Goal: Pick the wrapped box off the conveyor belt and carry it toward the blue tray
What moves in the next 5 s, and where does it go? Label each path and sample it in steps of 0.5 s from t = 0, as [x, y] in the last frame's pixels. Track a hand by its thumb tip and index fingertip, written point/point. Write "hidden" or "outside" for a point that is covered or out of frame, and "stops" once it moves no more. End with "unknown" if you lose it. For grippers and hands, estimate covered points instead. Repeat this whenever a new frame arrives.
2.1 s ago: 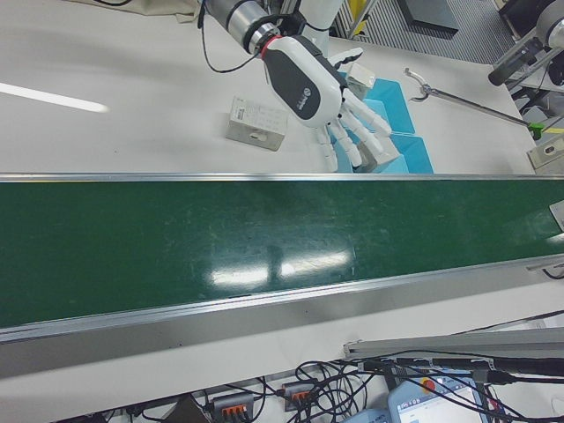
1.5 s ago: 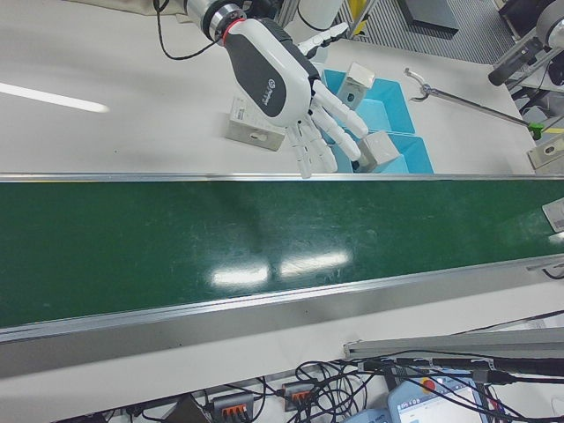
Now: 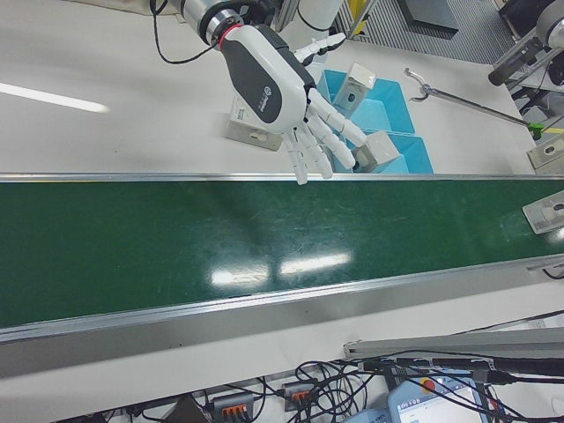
plastic-wrapped white box: [548, 212] [545, 211] [542, 210] [538, 209] [534, 208] [529, 208] [524, 209] [517, 209] [510, 210] [501, 210] [492, 210]
white five-fingered robot hand: [345, 36]/[365, 143] [352, 87]/[363, 191] [351, 108]/[353, 221] [349, 119]/[345, 237] [347, 127]/[342, 242] [346, 133]/[340, 244] [344, 137]/[340, 243] [343, 140]/[341, 243] [341, 143]/[342, 242] stops

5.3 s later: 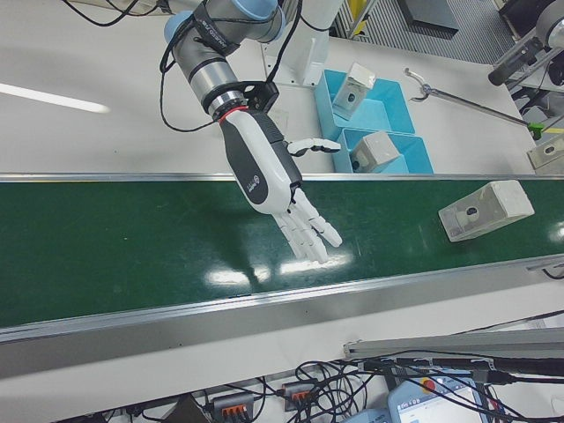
plastic-wrapped white box: [486, 211] [477, 211] [467, 212] [457, 212] [447, 212] [437, 213] [427, 213] [416, 214] [405, 214] [393, 215] [381, 215]
white five-fingered robot hand: [340, 146]/[340, 244] [339, 149]/[339, 246] [336, 155]/[335, 250] [332, 162]/[329, 256] [328, 169]/[324, 261] [326, 171]/[323, 267] [325, 173]/[321, 272] [325, 173]/[322, 274] [326, 171]/[325, 272] [327, 172]/[327, 268] [330, 175]/[332, 268]

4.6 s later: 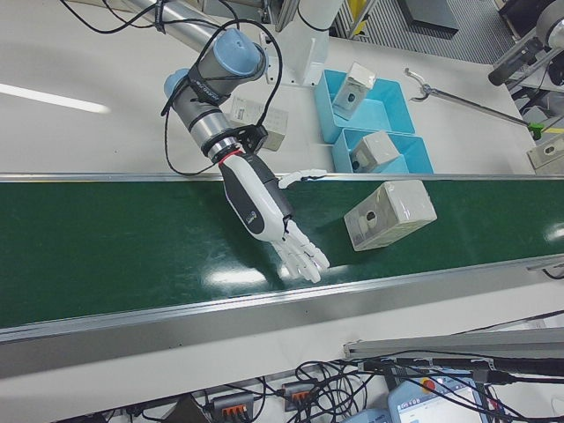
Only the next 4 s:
plastic-wrapped white box: [389, 215] [377, 215] [365, 216] [353, 215] [343, 214] [337, 208] [353, 178] [386, 128] [413, 85]
white five-fingered robot hand: [327, 173]/[328, 266] [331, 176]/[333, 268] [335, 180]/[338, 271] [337, 181]/[341, 270] [334, 180]/[344, 266] [335, 171]/[342, 247] [356, 140]/[355, 205] [392, 94]/[393, 152] [418, 53]/[422, 105]

